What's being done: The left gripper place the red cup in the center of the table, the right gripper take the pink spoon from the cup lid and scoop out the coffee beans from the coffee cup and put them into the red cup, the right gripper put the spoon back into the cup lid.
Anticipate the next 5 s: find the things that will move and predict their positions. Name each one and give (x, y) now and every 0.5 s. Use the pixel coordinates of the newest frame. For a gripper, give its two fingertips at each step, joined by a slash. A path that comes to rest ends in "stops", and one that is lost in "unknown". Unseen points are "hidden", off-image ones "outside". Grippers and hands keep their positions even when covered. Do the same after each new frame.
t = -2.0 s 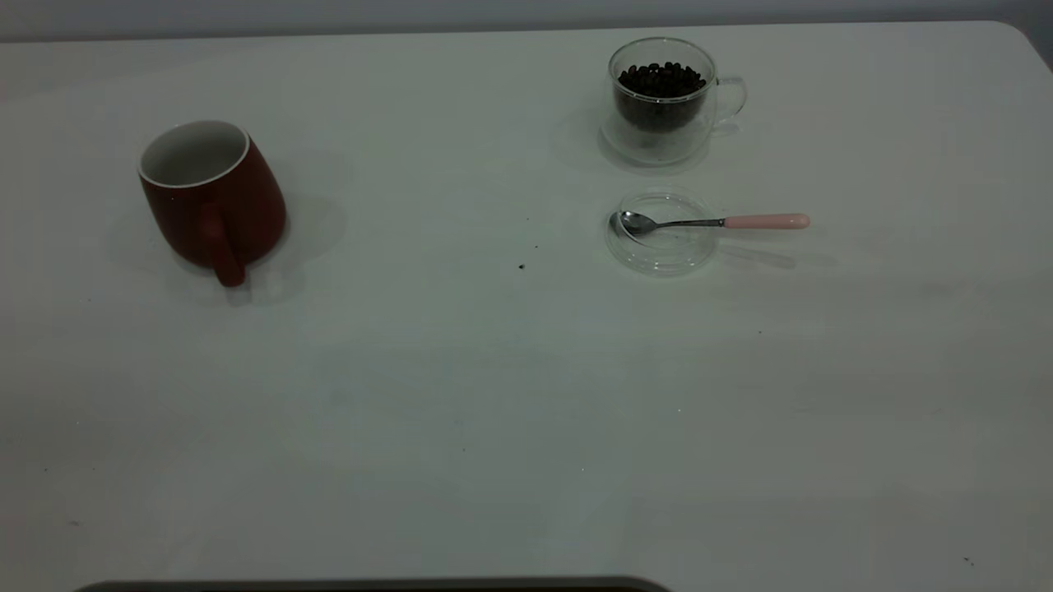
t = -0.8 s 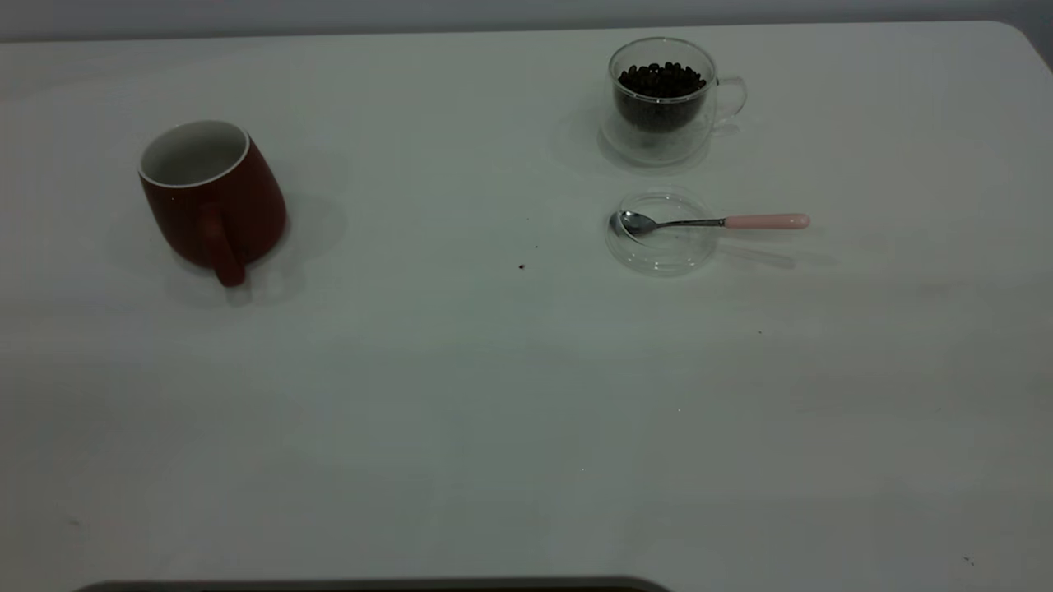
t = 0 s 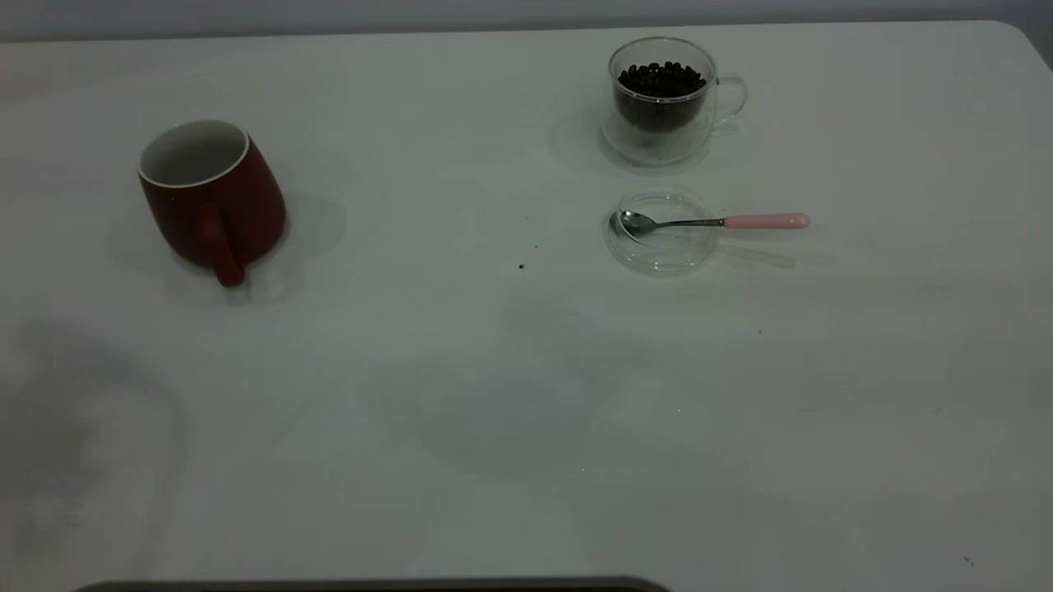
red cup: (214, 197) (214, 197) (214, 197) (250, 193) (378, 178) (415, 171) stops
robot's left gripper: outside outside (43, 123)/(51, 186) (170, 145)/(174, 207) (298, 129)/(311, 191) (346, 111)/(368, 172) outside outside outside outside outside

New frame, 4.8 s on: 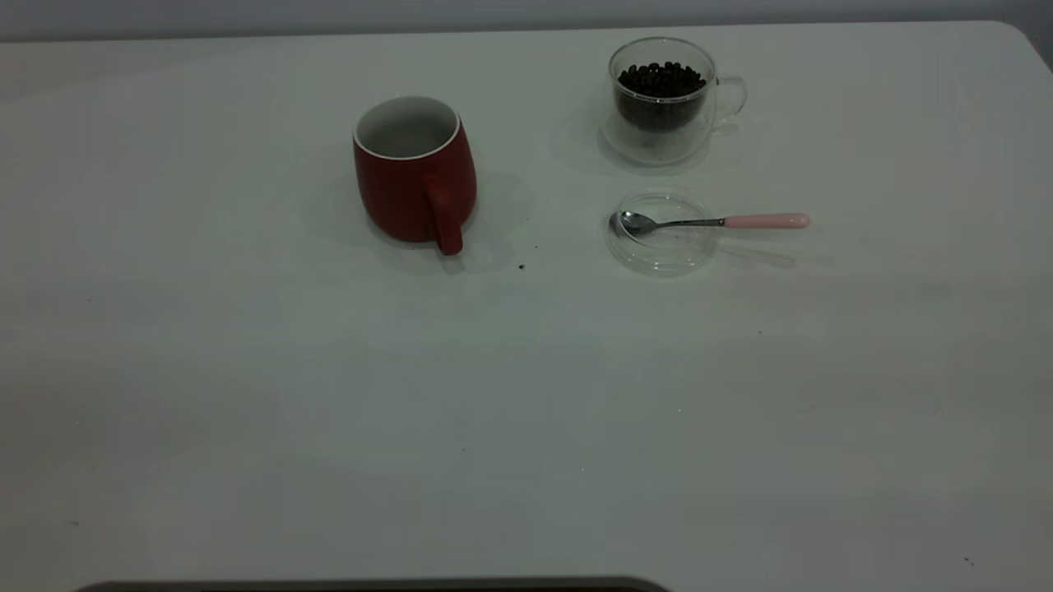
robot's right gripper: outside outside outside outside outside outside (918, 74)/(995, 123) (820, 153)/(872, 214) (789, 195)/(828, 253) (764, 187)/(795, 242) (750, 184)/(769, 222)

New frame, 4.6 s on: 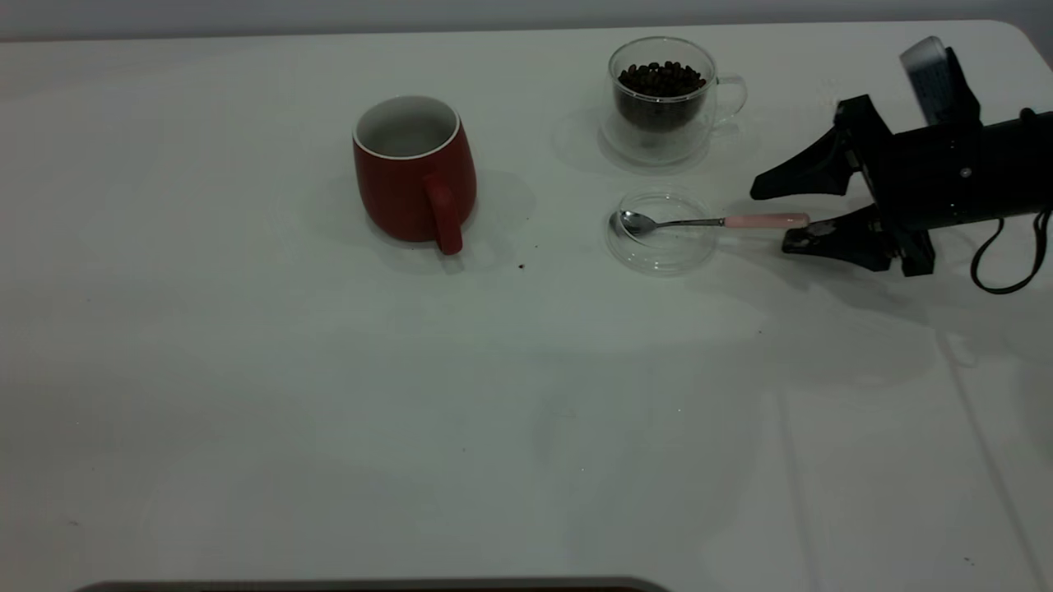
pink-handled spoon: (712, 222) (707, 220) (702, 218) (714, 173) (731, 114) (749, 56) (741, 59) (734, 70) (742, 60) (753, 45) (751, 23)
spoonful of coffee beans: (663, 84) (663, 84) (663, 84) (663, 84) (663, 84) (663, 84) (663, 84) (663, 84) (666, 73) (669, 58) (666, 30)
robot's right gripper: (756, 188)/(785, 239) (750, 184)/(766, 217) (753, 198)/(759, 208) (800, 140)/(805, 149) outside (811, 13)/(816, 20) (795, 31)/(800, 38) (790, 47)/(795, 56) (796, 48)/(800, 58) (814, 29)/(817, 41) (814, 7)/(815, 19)

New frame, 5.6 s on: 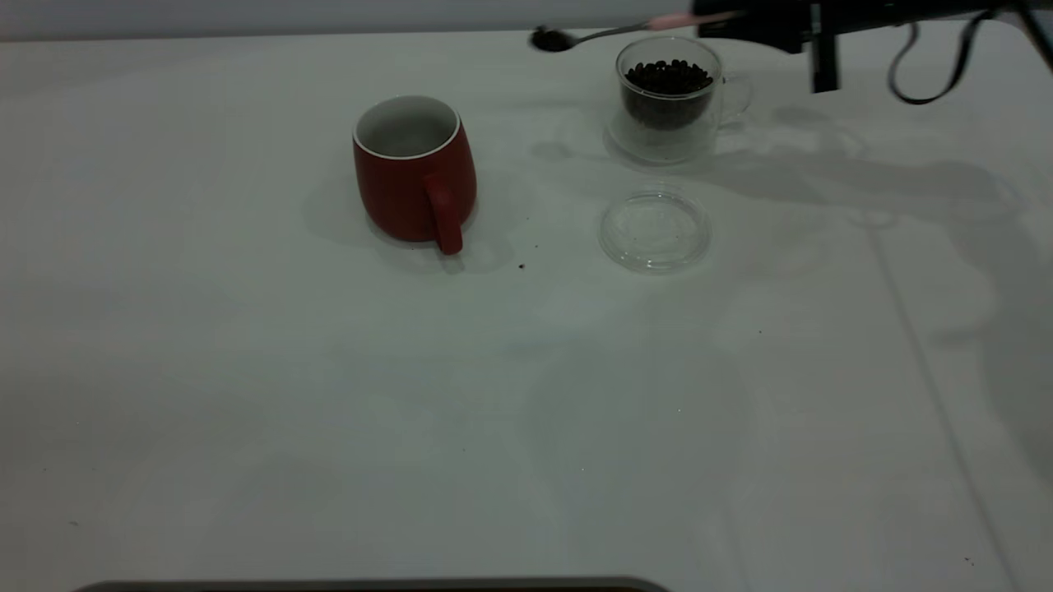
pink-handled spoon: (630, 28) (545, 56) (491, 71) (508, 74) (584, 92) (660, 123) (675, 159) (691, 194) (701, 219) stops
spoonful of coffee beans: (550, 39) (462, 71) (410, 90) hidden hidden hidden hidden hidden hidden hidden hidden
robot's right gripper: (694, 14)/(696, 26) (580, 40)/(584, 53) (557, 57)/(562, 65) (546, 48)/(550, 50) (649, 23)/(653, 31) (767, 119)/(772, 131) (779, 181)/(782, 192) (774, 205)/(777, 216) (758, 208)/(762, 218) (756, 200)/(764, 225) (751, 188)/(769, 237)

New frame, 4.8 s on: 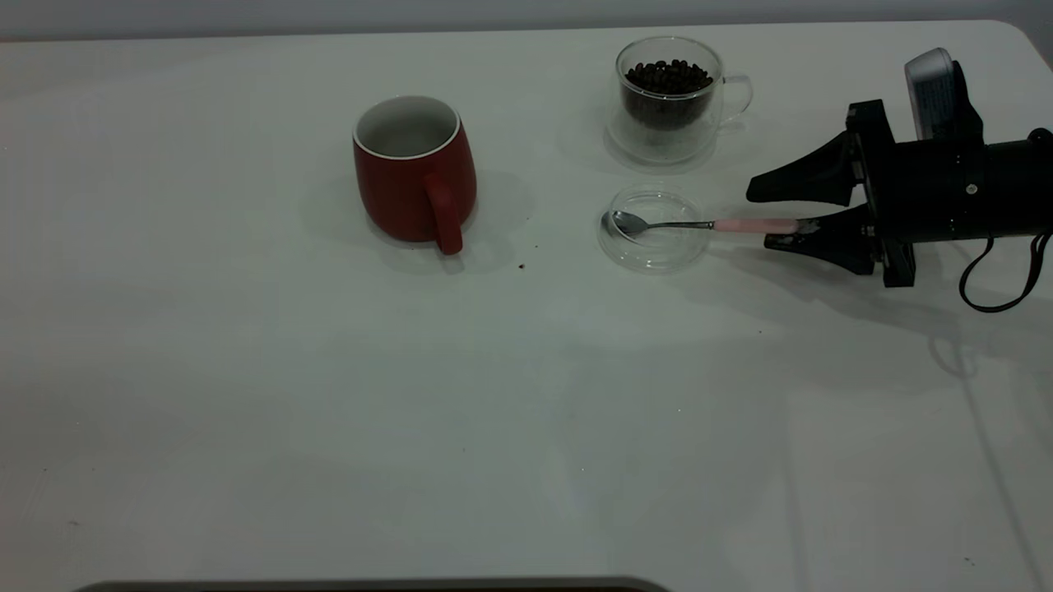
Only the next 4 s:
robot's right gripper: (752, 190)/(768, 235) (782, 198)/(800, 249) (907, 126)/(942, 174) outside outside outside outside outside outside

